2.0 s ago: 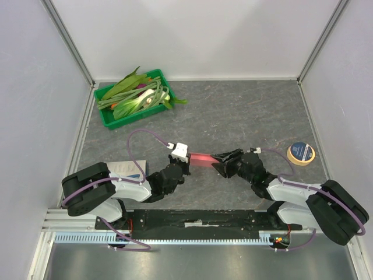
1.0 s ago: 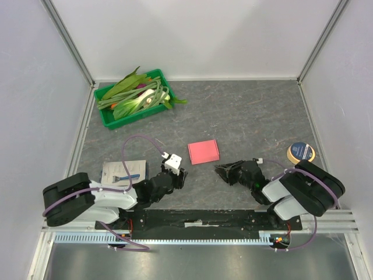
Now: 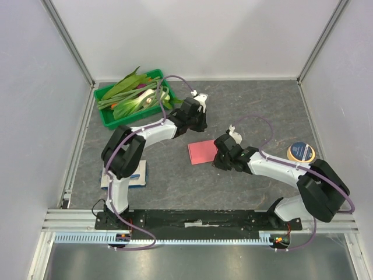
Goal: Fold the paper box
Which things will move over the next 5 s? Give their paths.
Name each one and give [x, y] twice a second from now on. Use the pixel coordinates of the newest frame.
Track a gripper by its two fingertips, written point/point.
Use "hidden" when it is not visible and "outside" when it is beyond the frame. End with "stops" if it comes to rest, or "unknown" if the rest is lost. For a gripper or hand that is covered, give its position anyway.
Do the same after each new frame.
pink paper box: [203, 152] [203, 152] [199, 150] [200, 153] [207, 153] [213, 154] [213, 156] [209, 154] [207, 154] [206, 154] [201, 154]
robot's left gripper: [206, 126]/[206, 126] [205, 132]/[205, 132] [207, 139]/[207, 139] [206, 142]/[206, 142] [202, 151]/[202, 151] [200, 156]/[200, 156] [202, 165]/[202, 165] [204, 165]/[204, 165] [191, 167]/[191, 167] [193, 151]/[193, 151] [193, 151]/[193, 151]
robot's right gripper: [214, 164]/[214, 164] [218, 167]/[218, 167] [203, 160]/[203, 160] [205, 163]/[205, 163] [223, 150]/[223, 150] [225, 151]/[225, 151] [233, 163]/[233, 163] [221, 156]/[221, 156] [227, 153]/[227, 153] [212, 143]/[212, 143] [209, 142]/[209, 142]

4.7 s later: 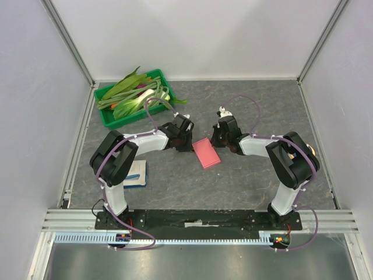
pink paper box: [206, 153] [197, 156] [194, 158] [196, 159] [201, 158] [205, 157] [205, 157] [205, 156] [205, 156] [204, 156] [200, 157]
robot's left gripper: [193, 151]/[193, 151] [189, 148]/[189, 148] [181, 153]/[184, 154] [183, 161]/[183, 161] [193, 168]/[193, 168] [188, 166]/[188, 166] [194, 165]/[194, 165] [195, 163]/[195, 163] [179, 165]/[184, 166] [172, 165]/[176, 167] [166, 173]/[170, 176]
robot's right gripper: [209, 142]/[209, 142] [206, 149]/[206, 149] [210, 157]/[210, 157] [209, 174]/[209, 174] [194, 173]/[194, 173] [219, 169]/[219, 169] [219, 171]/[219, 171] [213, 168]/[213, 168] [222, 168]/[232, 167] [204, 157]/[221, 155] [190, 151]/[208, 151]

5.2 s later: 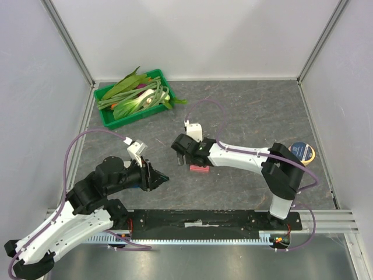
pink paper box: [200, 157] [200, 157] [198, 156] [197, 155] [197, 155] [197, 154] [199, 147] [205, 130] [212, 111] [218, 95] [216, 90]
robot's left gripper: [164, 175]/[169, 177] [164, 175]/[168, 178] [164, 174]/[167, 177] [163, 174]/[167, 176] [159, 170]/[164, 173] [142, 164]/[146, 166] [139, 163]/[145, 166] [144, 161]/[150, 164] [148, 158]/[155, 161] [153, 157]/[160, 159] [156, 156]/[163, 158]
robot's right gripper: [185, 158]/[204, 156] [200, 158]/[218, 159] [201, 157]/[209, 160] [207, 141]/[212, 146] [194, 133]/[209, 127] [188, 170]/[195, 156] [197, 161]/[203, 149] [199, 129]/[208, 123] [202, 109]/[212, 104] [205, 98]/[217, 95] [203, 91]/[215, 90]

